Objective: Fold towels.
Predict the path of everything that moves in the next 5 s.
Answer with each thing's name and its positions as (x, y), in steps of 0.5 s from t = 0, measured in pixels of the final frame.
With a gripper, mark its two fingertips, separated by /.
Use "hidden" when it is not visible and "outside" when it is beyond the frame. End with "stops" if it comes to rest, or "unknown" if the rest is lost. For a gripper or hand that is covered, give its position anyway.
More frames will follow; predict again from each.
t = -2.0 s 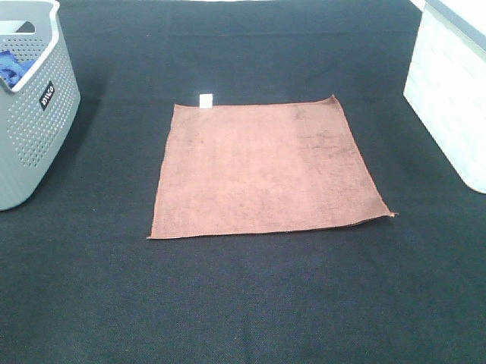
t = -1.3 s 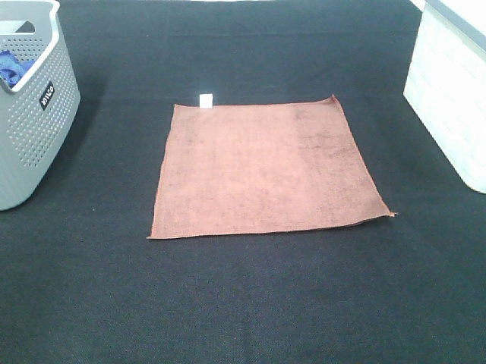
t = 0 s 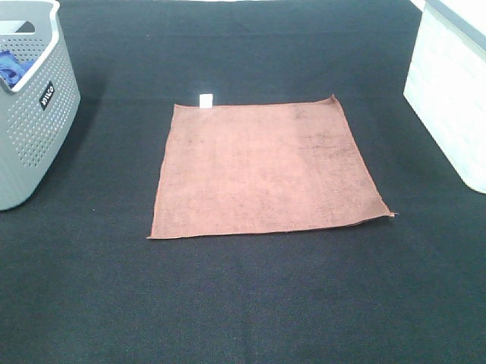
left gripper: outside outside outside outside outside (129, 198)/(97, 223) (164, 200)/(133, 221) (178, 199)/(150, 222) (194, 203)/(173, 219) (187, 212)/(177, 219) (167, 227)/(164, 230)
right gripper: outside outside outside outside outside (407, 168)/(461, 185) (373, 176)/(421, 193) (353, 183)/(395, 200) (342, 188)/(376, 201) (346, 193)/(364, 199) (357, 207)/(362, 207)

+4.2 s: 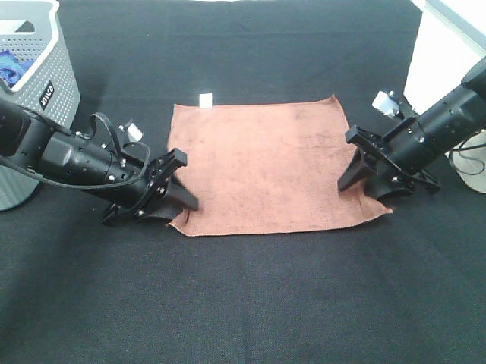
orange-brown towel: (267, 169) (267, 171) (259, 194) (252, 203) (252, 174) (250, 155) (248, 157) (248, 158) (249, 158) (250, 158) (236, 156)
left gripper: (198, 208)/(182, 218) (180, 215)/(173, 220) (154, 253)/(150, 257) (146, 254)/(143, 258) (154, 184)/(151, 188) (162, 138)/(159, 143) (181, 129)/(156, 139) (170, 134)/(142, 141) (168, 147)/(150, 152) (167, 159)/(161, 164) (149, 142)/(146, 146)
right gripper: (339, 189)/(368, 198) (350, 197)/(362, 200) (363, 225)/(368, 227) (365, 225)/(370, 227) (355, 156)/(359, 159) (340, 125)/(345, 127) (325, 126)/(346, 137) (335, 144)/(369, 159) (338, 148)/(375, 163) stops

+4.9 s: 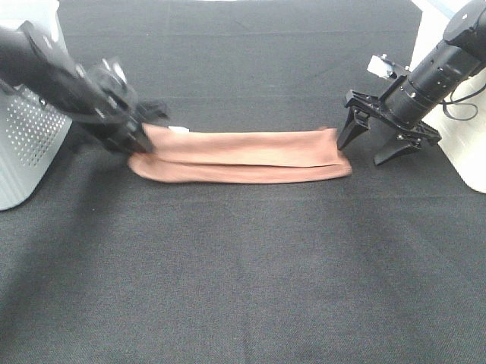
orange-brown towel: (240, 156) (211, 151) (234, 154) (247, 157) (251, 157) (252, 157) (253, 158) (258, 158) stops
left gripper: (152, 148)/(148, 152) (134, 106)/(129, 109) (228, 113)/(223, 116) (280, 134)/(270, 139) (293, 95)/(262, 106) (270, 81)/(232, 93) (230, 94)/(194, 102) (213, 99)/(179, 105) outside outside outside
right gripper: (339, 149)/(375, 164) (339, 149)/(375, 164) (339, 149)/(375, 164) (335, 146)/(371, 162) (320, 135)/(353, 155) (295, 132)/(324, 153) (264, 135)/(291, 154) (273, 132)/(300, 147) (303, 107)/(338, 118) (334, 83)/(376, 88) (363, 69)/(414, 69)

